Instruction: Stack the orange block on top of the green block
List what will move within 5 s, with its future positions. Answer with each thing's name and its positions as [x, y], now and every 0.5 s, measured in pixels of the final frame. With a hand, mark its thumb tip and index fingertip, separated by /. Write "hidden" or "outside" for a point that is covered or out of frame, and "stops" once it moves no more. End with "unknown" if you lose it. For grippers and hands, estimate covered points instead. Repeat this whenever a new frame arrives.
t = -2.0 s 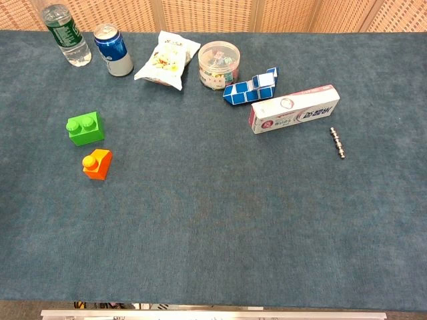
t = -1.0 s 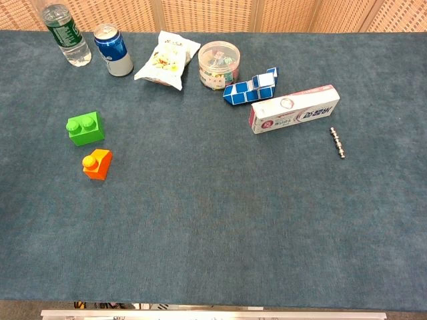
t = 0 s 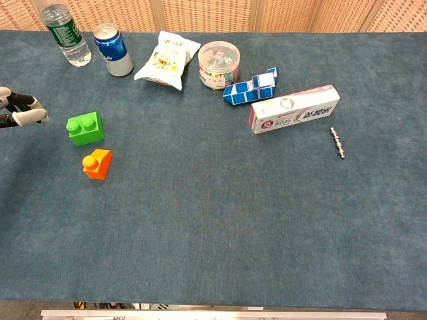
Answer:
green block: [85, 129] [85, 129] [89, 128] [109, 127] [138, 124] [151, 122] stops
left robot hand: [46, 113]/[47, 119] [50, 116]/[43, 117] [72, 119]/[64, 119] [98, 118]/[90, 117] [129, 118]/[121, 115] [140, 115]/[134, 108] [130, 119]/[126, 106] [102, 138]/[110, 113] [79, 167]/[104, 126] [93, 179]/[122, 128] [95, 179]/[127, 129]

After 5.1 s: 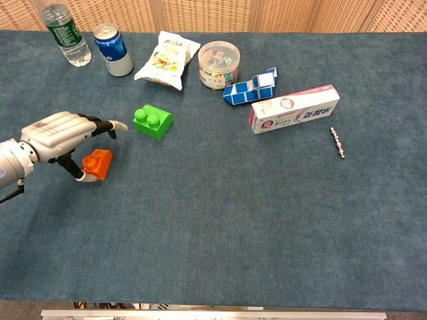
orange block: [97, 165] [103, 153] [106, 150] [106, 150] [105, 151] [99, 155] [99, 155] [99, 155] [99, 153] [100, 145] [118, 130]
left robot hand: [95, 179]/[127, 129] [107, 165]/[134, 115] [108, 161]/[134, 112] [89, 174]/[122, 133] [90, 176]/[124, 139] [80, 178]/[110, 147] [91, 169]/[110, 143] [96, 166]/[107, 146] [100, 164]/[107, 146] [104, 156]/[108, 137] [119, 141]/[126, 121]

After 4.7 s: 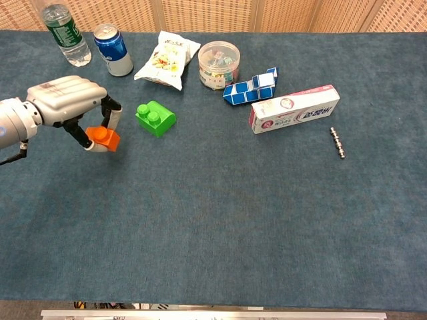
orange block: [103, 138] [127, 125] [150, 113] [159, 111] [160, 109] [152, 106] [149, 109] stops
left robot hand: [106, 149]/[111, 130] [128, 136]/[135, 115] [151, 125]/[159, 105] [159, 121]/[167, 103] [160, 119]/[169, 101] [151, 116]/[161, 100] [148, 118]/[159, 102] stops

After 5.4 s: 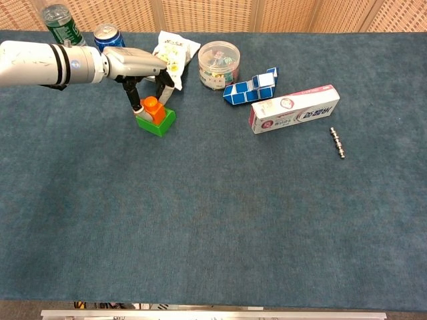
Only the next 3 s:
left robot hand: [151, 120]/[161, 104] [151, 121]/[161, 105] [152, 123]/[161, 107] [150, 116]/[170, 91] [136, 96]/[166, 56] [83, 78]/[97, 26] [27, 79]/[27, 22]

